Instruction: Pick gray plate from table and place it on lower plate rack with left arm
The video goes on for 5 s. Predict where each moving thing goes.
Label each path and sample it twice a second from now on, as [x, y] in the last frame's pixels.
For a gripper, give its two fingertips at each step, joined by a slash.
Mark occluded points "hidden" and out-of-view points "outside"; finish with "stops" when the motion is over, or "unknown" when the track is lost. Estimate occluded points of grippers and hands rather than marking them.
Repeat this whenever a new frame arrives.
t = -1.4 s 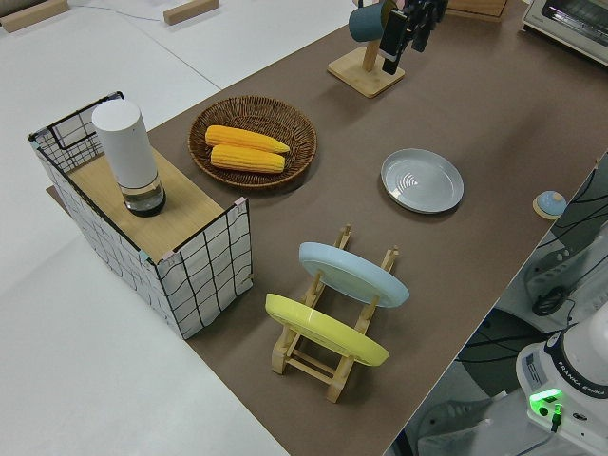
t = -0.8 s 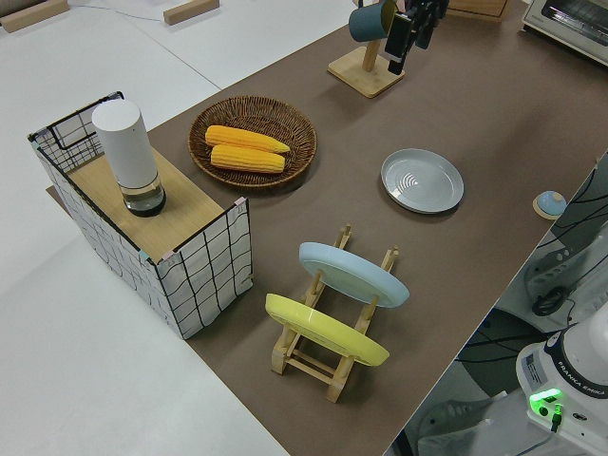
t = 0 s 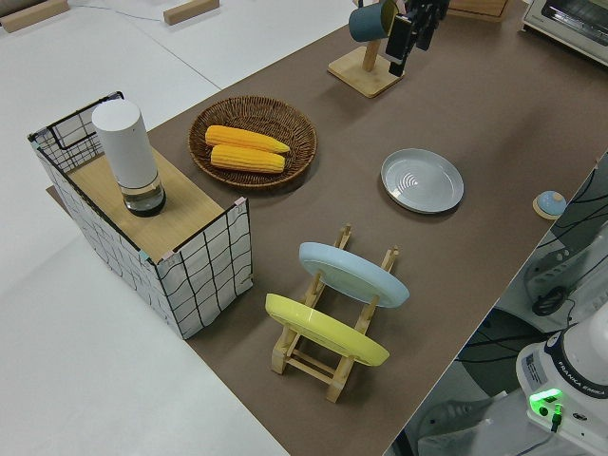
gray plate: [422, 180] [422, 180] [422, 180] [422, 180] [422, 180] [422, 178] [419, 173] [403, 160] [394, 194] [383, 210] [378, 219]
black robot gripper: [395, 75]/[422, 49] [393, 121]/[417, 97] [391, 168]/[413, 144] [395, 191]/[413, 170] [401, 210]/[413, 193] [403, 205]/[410, 195] [402, 193]/[405, 188] [392, 172]/[395, 166] [394, 192]/[395, 185] [388, 200]/[390, 192] [383, 207]/[385, 198]

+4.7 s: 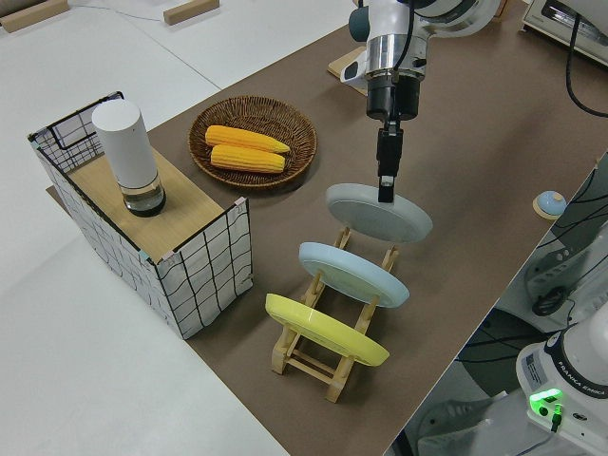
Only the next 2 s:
gray plate: [379, 213] [377, 223] [376, 228] [375, 230] [374, 233]
black robot gripper: [386, 200]/[388, 193] [381, 210]/[384, 201] [380, 189]/[385, 174] [379, 153]/[387, 130] [378, 116]/[389, 86]

